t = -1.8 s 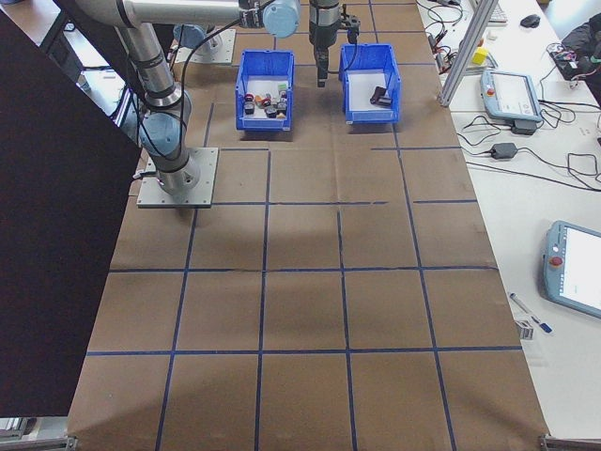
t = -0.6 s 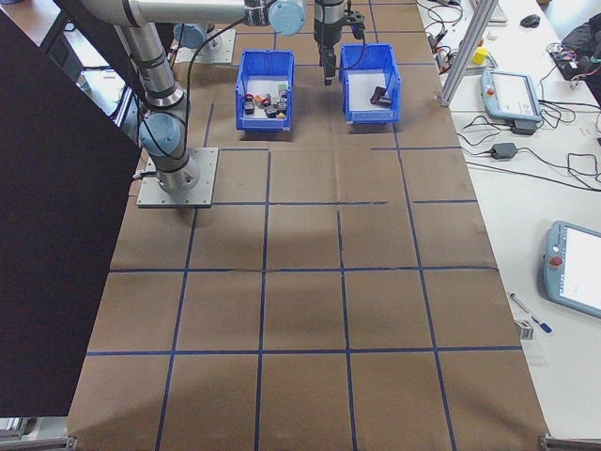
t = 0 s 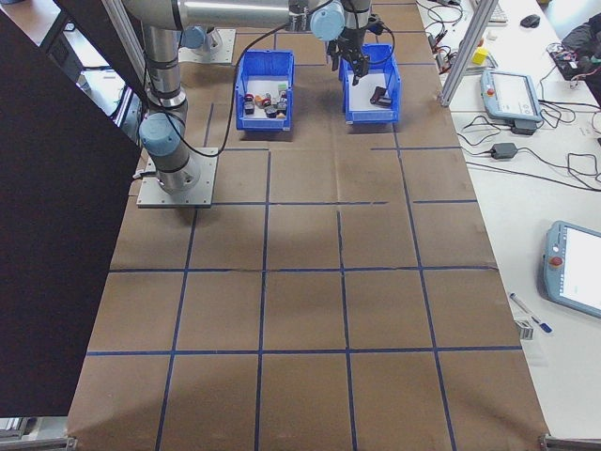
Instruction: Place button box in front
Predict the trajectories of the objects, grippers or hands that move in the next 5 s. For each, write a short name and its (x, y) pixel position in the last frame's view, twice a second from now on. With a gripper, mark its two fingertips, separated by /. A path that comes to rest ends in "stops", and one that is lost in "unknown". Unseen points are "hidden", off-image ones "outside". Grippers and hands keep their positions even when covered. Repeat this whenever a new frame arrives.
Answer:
blue bin with colored buttons: (265, 90) (265, 90) (265, 90) (265, 90) (265, 90) (265, 90) (265, 90) (265, 90) (284, 78) (311, 59) (334, 59)
blue bin with dark cylinders: (370, 84) (370, 84) (370, 84) (370, 84) (370, 84) (370, 84) (375, 76) (395, 89) (396, 116) (383, 147) (365, 158)
left gripper: outside outside outside outside outside (224, 68)/(250, 68) (229, 76)/(254, 77) (238, 81)/(251, 81) (258, 68)/(265, 68) (283, 46)/(289, 46) (306, 46)/(311, 46)
right gripper: (355, 85)/(334, 70) (360, 67)/(337, 60) (365, 50)/(339, 49) (360, 57)/(341, 57) (355, 65)/(342, 65) (350, 73)/(344, 73) (352, 66)/(347, 66) (369, 77)/(365, 77) (368, 101)/(363, 101) (355, 130)/(350, 130) (338, 140)/(333, 140)

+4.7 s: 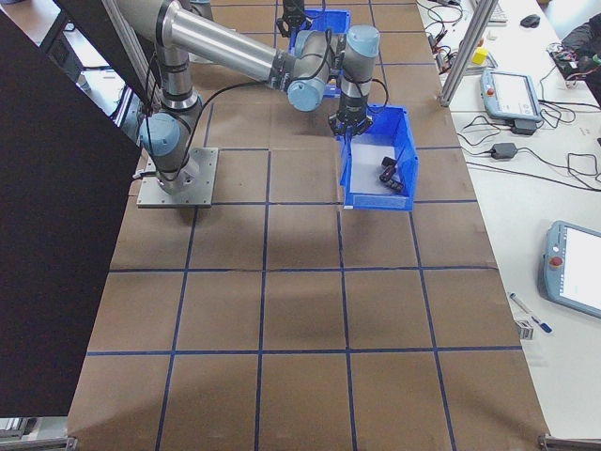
blue bin with colored buttons: (320, 53) (341, 62) (362, 71) (383, 80) (381, 83) (377, 86) (375, 88) stops
blue bin with dark cylinders: (378, 158) (359, 158) (339, 158) (320, 158) (307, 144) (296, 129) (291, 116) (288, 103) (285, 99) (282, 99) (280, 99)
left gripper: (292, 39)/(297, 39) (313, 49)/(318, 49) (334, 60)/(339, 60) (355, 71)/(360, 71) (354, 74)/(359, 74) (351, 77)/(355, 77) (337, 47)/(349, 50) (323, 14)/(342, 21) outside outside outside
right gripper: (350, 140)/(346, 140) (331, 140)/(327, 140) (312, 141)/(308, 141) (293, 141)/(289, 141) (282, 128)/(277, 128) (271, 114)/(267, 114) (267, 102)/(262, 102) (263, 91)/(258, 91) (260, 87)/(256, 87) stops

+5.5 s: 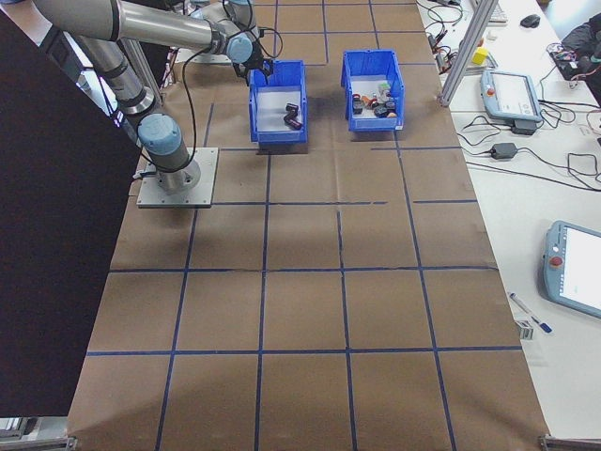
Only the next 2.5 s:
right gripper: (268, 84)/(248, 86) (287, 88)/(267, 84) (307, 92)/(287, 82) (317, 94)/(301, 80) (316, 93)/(307, 78) (316, 92)/(313, 77)

